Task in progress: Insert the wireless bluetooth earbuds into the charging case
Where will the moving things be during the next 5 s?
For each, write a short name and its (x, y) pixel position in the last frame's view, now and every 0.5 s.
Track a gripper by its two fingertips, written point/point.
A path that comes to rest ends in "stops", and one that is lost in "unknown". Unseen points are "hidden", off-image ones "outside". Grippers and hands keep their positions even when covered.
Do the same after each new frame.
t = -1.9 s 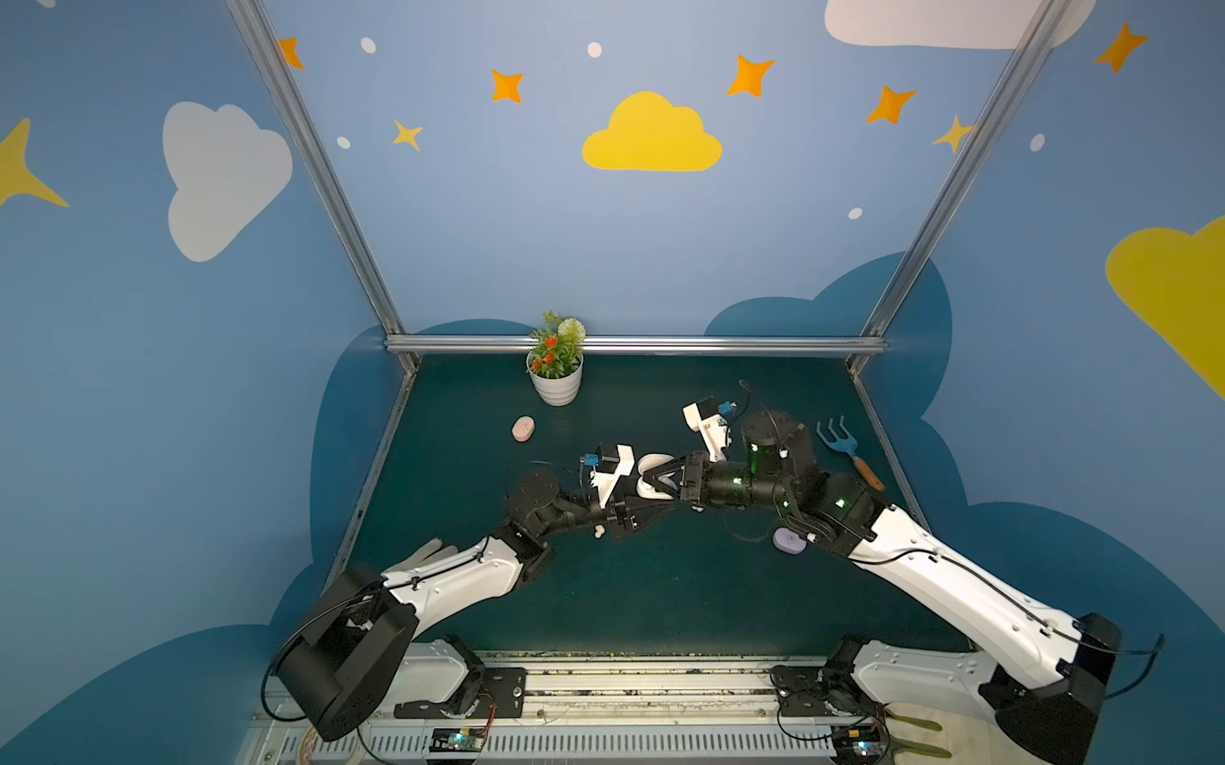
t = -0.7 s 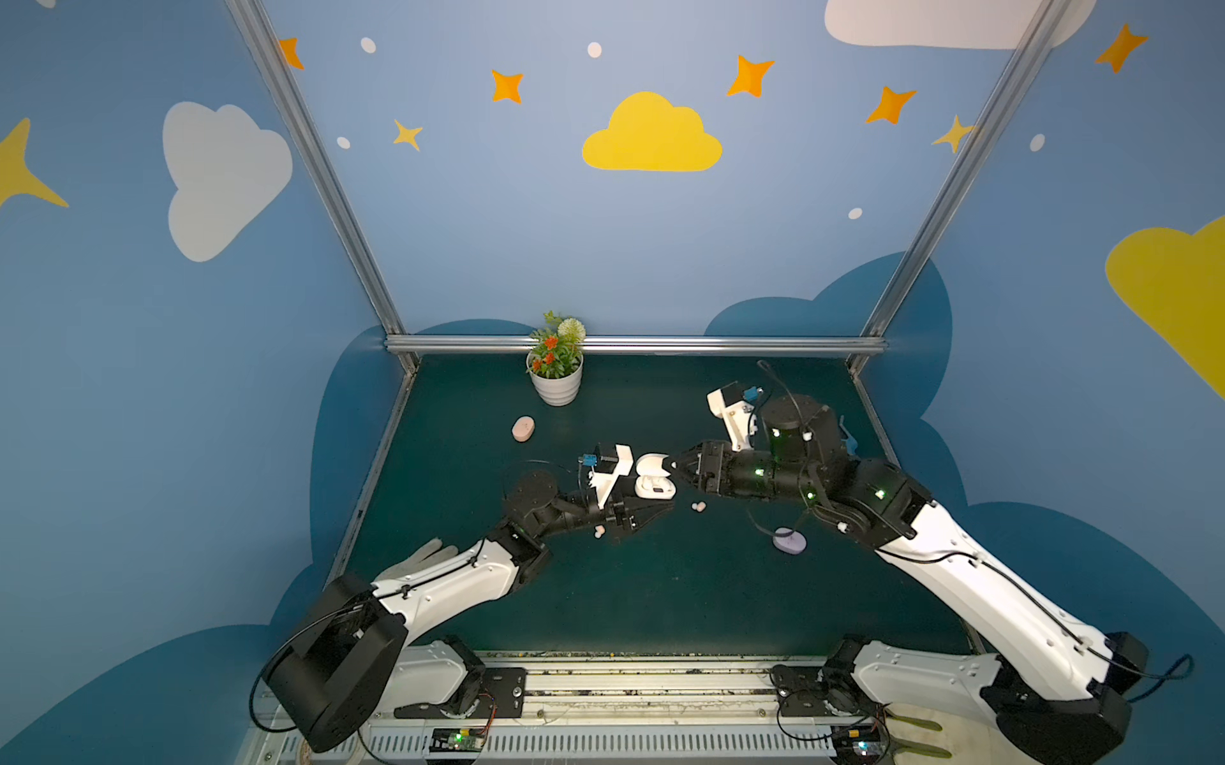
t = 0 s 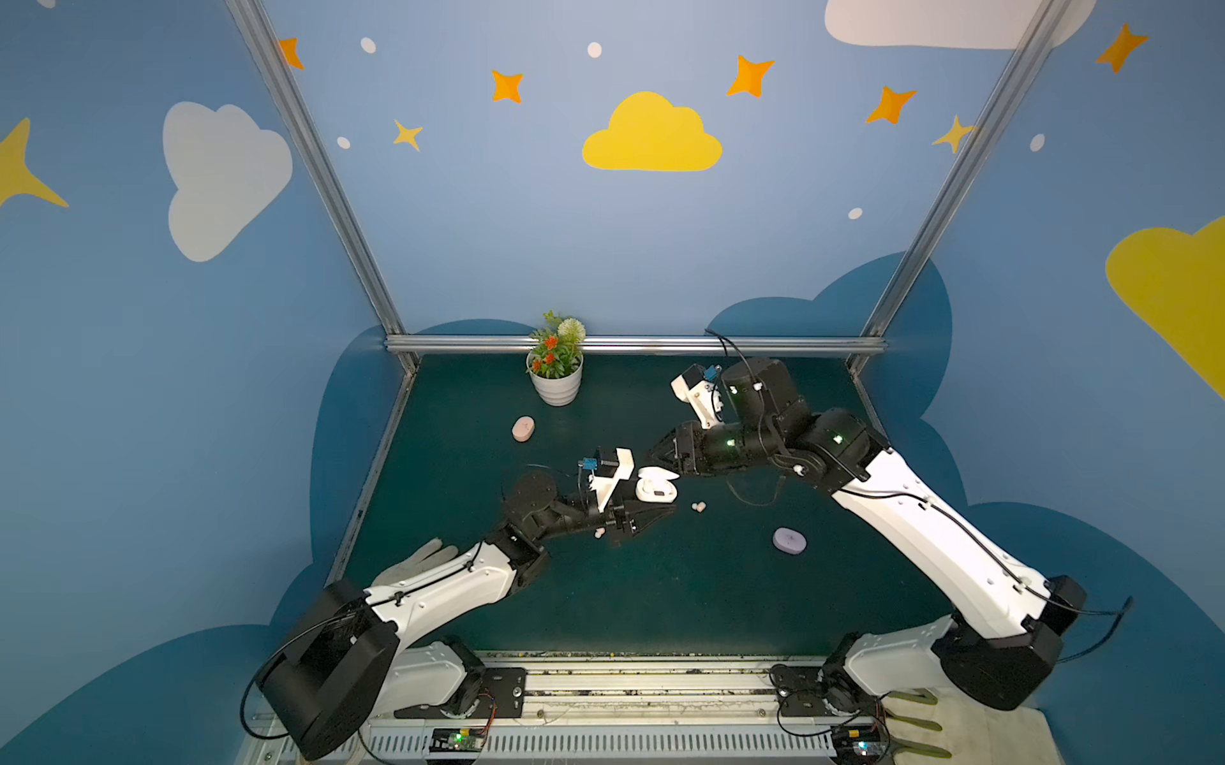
white charging case: (656, 484) (655, 490) (655, 490) (655, 490) (655, 490) (655, 490) (655, 493) (704, 525) (759, 560) (766, 580) (768, 585)
left gripper: (670, 505)/(656, 482) (670, 507)/(656, 482) (670, 507)/(656, 482) (670, 507)/(656, 482) (670, 507)/(656, 482) (670, 507)/(656, 482) (672, 513)/(653, 480) (652, 506)/(632, 489) (628, 496)/(607, 499) (616, 486)/(600, 492) (605, 475)/(590, 478)
right gripper: (645, 453)/(649, 459) (649, 486)/(653, 492) (639, 482)/(647, 492) (637, 478)/(648, 492) (636, 480)/(652, 493) (637, 482)/(664, 495) (639, 485)/(668, 497) (689, 519)/(718, 531) (743, 556)/(772, 570) (749, 574)/(779, 588) (746, 579)/(785, 597)

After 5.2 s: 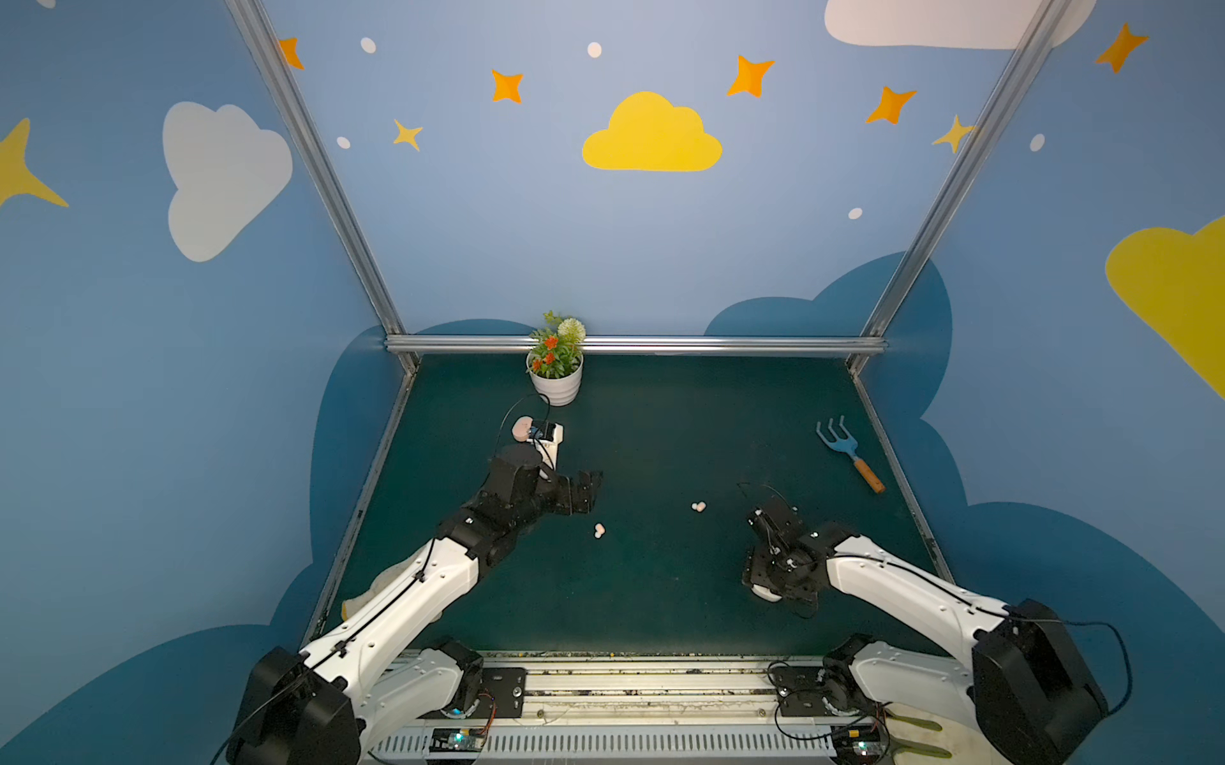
pink charging case: (523, 428) (523, 428) hidden hidden hidden hidden hidden hidden hidden hidden (647, 492)
left gripper: (601, 470)/(586, 472) (557, 447)/(543, 449) (540, 434)/(523, 435) (541, 428)/(517, 427) (541, 424)/(513, 421) (537, 428)/(515, 424) (532, 433)/(515, 429) (532, 438)/(515, 435) (547, 449)/(530, 444) (584, 467)/(569, 458) (639, 500)/(631, 476)
right gripper: (745, 579)/(787, 599) (734, 544)/(751, 560) (727, 528)/(734, 543) (722, 524)/(730, 540) (720, 522)/(727, 537) (720, 520)/(727, 535) (720, 521)/(727, 535) (720, 522)/(727, 535) (715, 521)/(723, 534) (705, 517)/(712, 530) (699, 507)/(706, 519)

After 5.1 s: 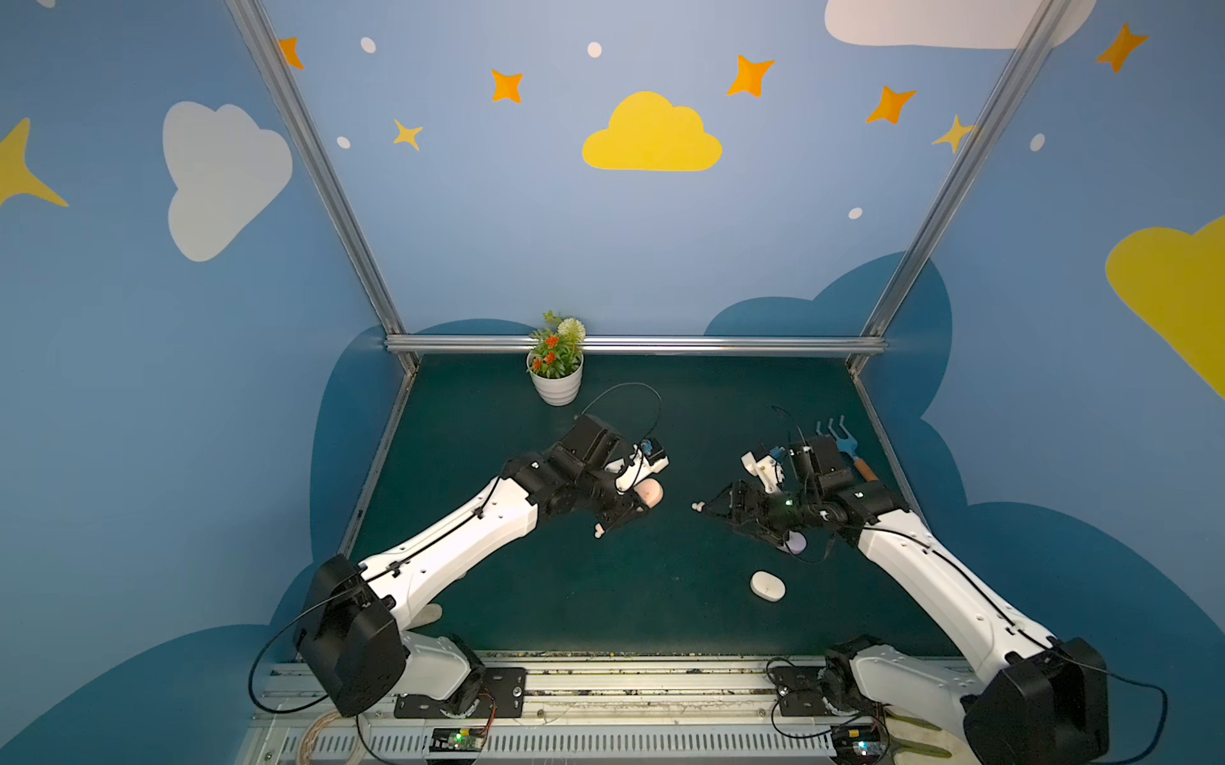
pink charging case: (647, 492) (657, 507) (666, 523) (669, 528) (670, 530) (674, 522) (692, 492) (697, 464) (684, 447) (674, 440) (667, 441)
left gripper: (651, 507)/(645, 480) (658, 522)/(657, 495) (665, 538)/(669, 510) (667, 543)/(673, 514) (668, 545)/(674, 516) (664, 545)/(673, 504) (670, 515)/(665, 486) (681, 465)/(671, 450) (685, 445)/(674, 440) (680, 437)/(671, 448) (669, 436)/(665, 449)
right gripper: (699, 505)/(704, 516) (686, 507)/(692, 520) (673, 508)/(680, 523) (667, 512)/(674, 526) (662, 516)/(670, 528) (670, 512)/(673, 521) (692, 486)/(694, 494) (699, 459)/(700, 470) (686, 443)/(686, 455) (679, 440)/(678, 451) (673, 439)/(671, 451)

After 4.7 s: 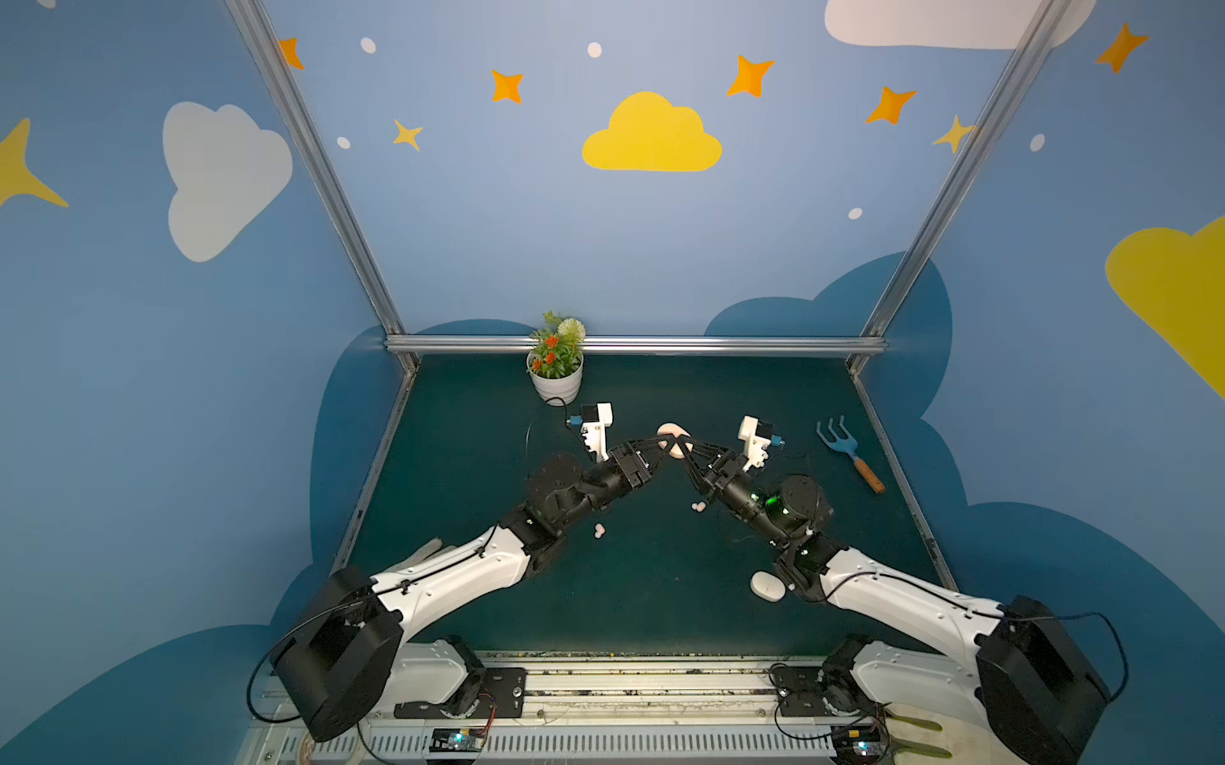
pink charging case: (672, 440) (664, 442) (658, 442) (651, 449) (643, 455) (641, 462) (650, 468) (649, 469) (649, 469) (648, 467) (670, 469)
left gripper: (676, 438)/(668, 449) (664, 434)/(662, 449) (658, 432)/(656, 449) (654, 441)/(649, 456) (649, 450)/(642, 463) (648, 460)/(638, 470) (658, 468)/(646, 472) (659, 469)/(647, 472) (658, 470)/(647, 472) (658, 470)/(644, 471) (653, 483)/(631, 491)
right gripper: (678, 440)/(676, 451) (670, 438)/(668, 451) (664, 440)/(662, 451) (669, 444)/(670, 460) (674, 448)/(677, 468) (670, 451)/(677, 477) (651, 452)/(656, 485) (648, 453)/(649, 483) (647, 455)/(649, 480) (644, 455)/(648, 479) (664, 455)/(672, 481)

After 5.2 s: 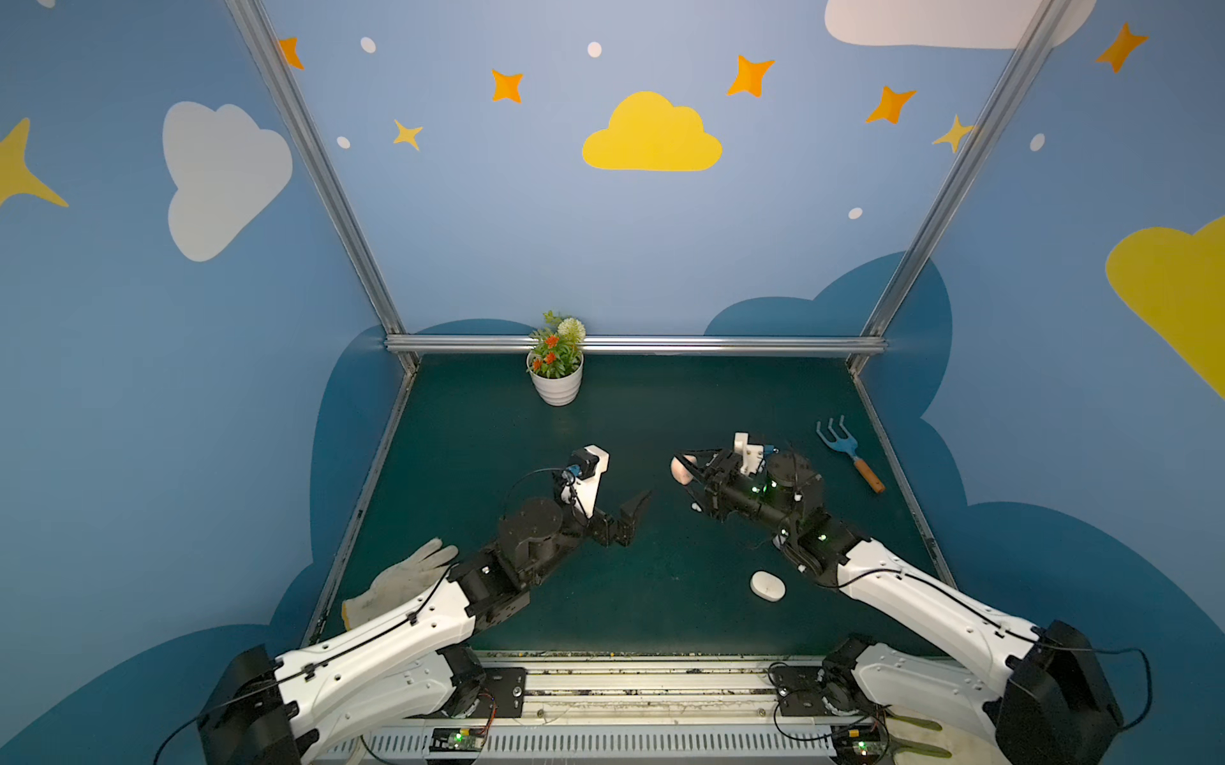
pink charging case: (683, 470) (684, 494) (673, 508) (669, 513) stops
left gripper: (651, 490)/(624, 503) (644, 524)/(631, 512) (653, 543)/(649, 510) (661, 543)/(659, 508) (666, 541)/(666, 507) stops
right gripper: (676, 455)/(685, 482) (674, 486)/(688, 500) (663, 501)/(678, 508) (660, 506)/(675, 513) (658, 509)/(674, 517) (658, 509)/(674, 517) (658, 509)/(674, 518) (658, 508)/(674, 518) (659, 505)/(676, 517) (665, 498)/(683, 519) (685, 494)/(693, 515)

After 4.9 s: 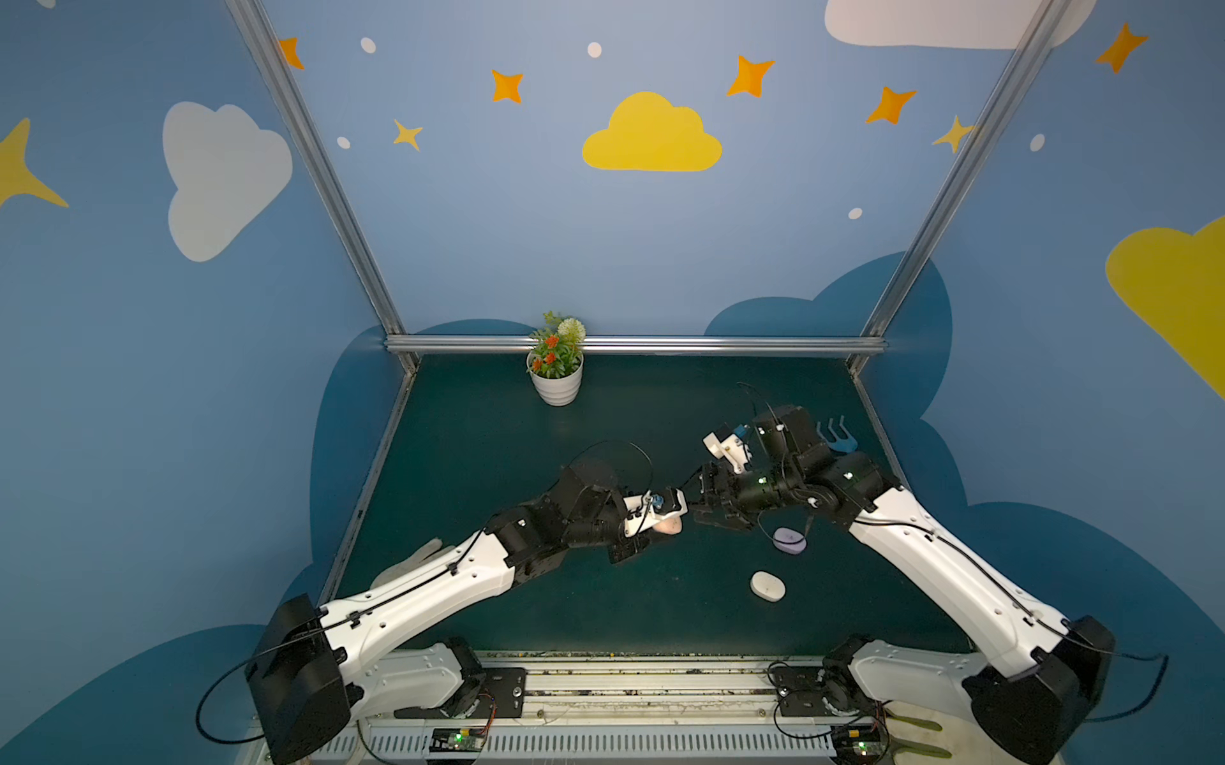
pink charging case: (666, 520) (676, 534) (678, 533) (681, 532) (684, 529) (673, 520) (655, 509) (647, 503) stops
left gripper: (666, 535)/(668, 507) (678, 555)/(676, 524) (681, 555)/(676, 525) (685, 555)/(676, 526) (689, 557)/(676, 528) (679, 550)/(665, 522) (665, 538)/(649, 511) (658, 531)/(641, 505) stops
right gripper: (681, 492)/(691, 514) (704, 509)/(706, 516) (698, 520)/(701, 527) (692, 531)/(696, 537) (696, 517)/(700, 524) (704, 502)/(708, 509) (697, 502)/(702, 512) (682, 501)/(694, 514) (676, 497)/(694, 513) (674, 492)/(693, 509) (666, 482)/(685, 501)

